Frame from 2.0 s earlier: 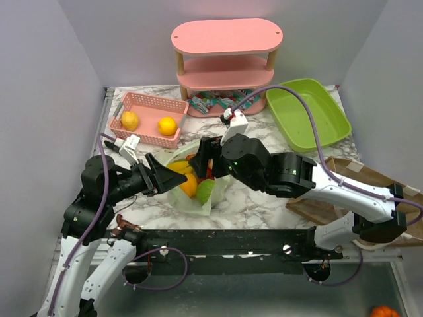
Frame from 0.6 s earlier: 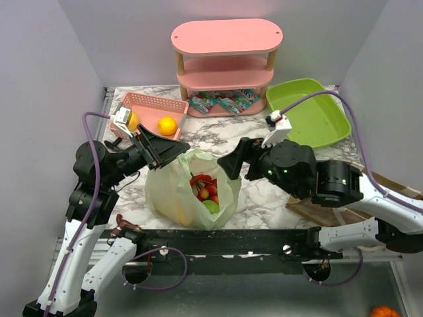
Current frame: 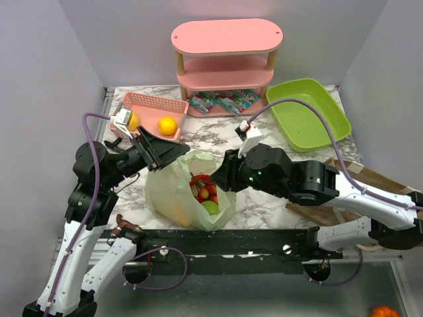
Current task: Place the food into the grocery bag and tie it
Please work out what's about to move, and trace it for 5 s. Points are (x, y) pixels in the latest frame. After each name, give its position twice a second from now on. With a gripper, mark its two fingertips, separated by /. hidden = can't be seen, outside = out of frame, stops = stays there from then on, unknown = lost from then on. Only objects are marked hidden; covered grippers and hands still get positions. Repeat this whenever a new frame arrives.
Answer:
light green plastic grocery bag: (190, 192) (186, 192) (187, 194) (189, 196) (189, 198) (189, 199) (189, 199) (189, 199) (188, 201) (188, 205) (188, 207)
robot's left gripper: (185, 149)/(189, 144) (189, 157)/(192, 155) (189, 160)/(193, 159) (189, 160)/(193, 160) (188, 166)/(192, 166) (188, 166)/(192, 167) (188, 167)/(192, 167) (188, 170)/(192, 171) (189, 179)/(192, 181) (181, 187)/(188, 192) (171, 190)/(181, 199)
robot's right gripper: (211, 176)/(217, 174) (194, 175)/(198, 172) (197, 173)/(207, 166) (197, 174)/(197, 174) (198, 177)/(203, 174) (198, 183)/(207, 178) (195, 190)/(207, 183) (200, 180)/(200, 180) (178, 185)/(178, 185) (178, 194)/(178, 194) (180, 208)/(180, 207)

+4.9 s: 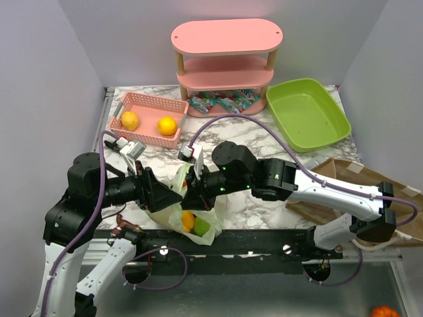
robot's left gripper: (174, 190)/(182, 196) (163, 196)/(172, 210) (153, 211)/(162, 226) (157, 205)/(165, 218) (169, 194)/(175, 208) (170, 182)/(177, 195) (170, 180)/(177, 191) (171, 184)/(176, 193) (167, 191)/(173, 201) (165, 196)/(172, 208) (169, 192)/(176, 205)
robot's right gripper: (180, 207)/(180, 207) (181, 208)/(181, 208) (186, 214)/(186, 213) (189, 215)/(189, 214) (187, 212)/(187, 212) (191, 196)/(191, 195) (181, 174)/(181, 174) (169, 186)/(170, 185) (165, 204)/(165, 203) (169, 215)/(169, 214) (171, 219)/(171, 218)

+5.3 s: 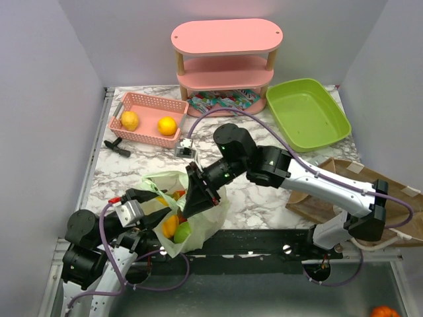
robot's left gripper: (168, 192)/(175, 205) (177, 199)/(182, 214) (178, 196)/(183, 212) (179, 192)/(184, 208) (179, 186)/(186, 209) (182, 187)/(187, 204) (183, 188)/(187, 203) (185, 188)/(188, 199) (187, 195)/(187, 195) (185, 195)/(185, 195) (182, 184)/(182, 184)
robot's right gripper: (183, 215)/(183, 215) (181, 210)/(181, 210) (183, 213)/(182, 212) (183, 215)/(183, 215) (183, 217)/(182, 217) (182, 218)/(182, 217) (181, 218)/(181, 217) (181, 218)/(181, 218) (189, 221)/(183, 210) (195, 204)/(197, 198) (186, 203)/(188, 197)

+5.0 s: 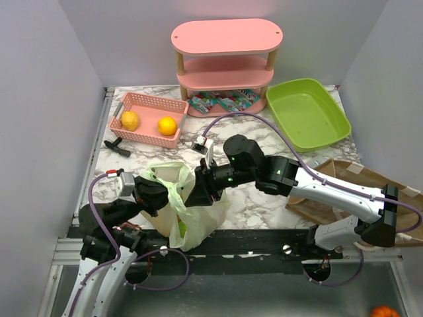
light green plastic grocery bag: (186, 205) (185, 205) (185, 203) (184, 202) (186, 201) (187, 200) (188, 198) (188, 195) (197, 179) (202, 181) (206, 184)
robot's left gripper: (182, 184)/(182, 184) (181, 182)/(181, 182) (180, 180)/(180, 180) (178, 178)/(178, 178) (177, 176)/(177, 176) (175, 173)/(175, 173) (175, 188)/(175, 188) (177, 195)/(177, 195) (181, 195)/(181, 195) (181, 197)/(181, 197) (181, 169)/(191, 183)
robot's right gripper: (186, 203)/(189, 198) (173, 204)/(177, 198) (169, 197)/(177, 188) (175, 187)/(175, 187) (185, 185)/(185, 185) (189, 185)/(189, 184) (195, 168)/(195, 168) (195, 157)/(195, 157) (205, 129)/(205, 129) (211, 126)/(211, 126) (209, 140)/(209, 140)

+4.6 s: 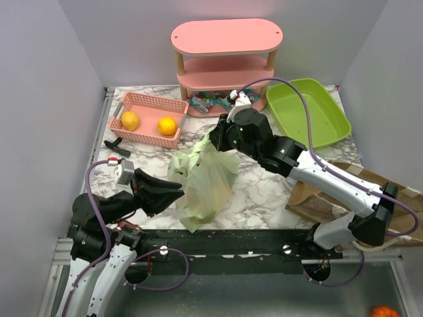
light green plastic grocery bag: (202, 183) (206, 184) (206, 183) (204, 183) (201, 178) (198, 175) (196, 177) stops
robot's left gripper: (182, 185)/(184, 190) (172, 168)/(187, 179) (186, 202)/(202, 211) (194, 211)/(208, 218) (189, 200)/(189, 201) (166, 177)/(182, 181) (191, 179)/(203, 192) (204, 176)/(220, 184) (193, 160)/(210, 165) (199, 156)/(213, 162) (193, 161)/(204, 166)
robot's right gripper: (208, 135)/(209, 135) (211, 141)/(211, 141) (214, 139)/(214, 139) (215, 138)/(215, 138) (217, 139)/(217, 139) (220, 142)/(220, 142) (215, 143)/(215, 143) (216, 142)/(216, 142) (215, 143)/(215, 143) (214, 145)/(214, 145) (214, 148)/(214, 148)

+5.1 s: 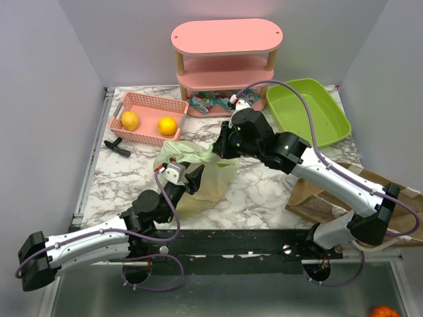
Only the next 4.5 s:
light green plastic grocery bag: (195, 177) (196, 176) (198, 176) (196, 175) (197, 178) (197, 182) (196, 187) (197, 196) (200, 198) (207, 192)
robot's left gripper: (193, 160)/(203, 165) (198, 157)/(206, 161) (205, 159)/(214, 163) (204, 153)/(215, 157) (211, 148)/(211, 148) (208, 170)/(208, 170) (207, 181)/(207, 181) (207, 198)/(207, 198) (208, 212)/(208, 212) (202, 195)/(207, 219)
robot's right gripper: (213, 148)/(213, 148) (214, 152)/(214, 152) (218, 155)/(218, 155) (219, 162)/(220, 162) (220, 164)/(220, 164) (216, 154)/(216, 154) (217, 154)/(217, 153) (219, 158)/(219, 158) (226, 157)/(226, 157) (234, 142)/(234, 142)

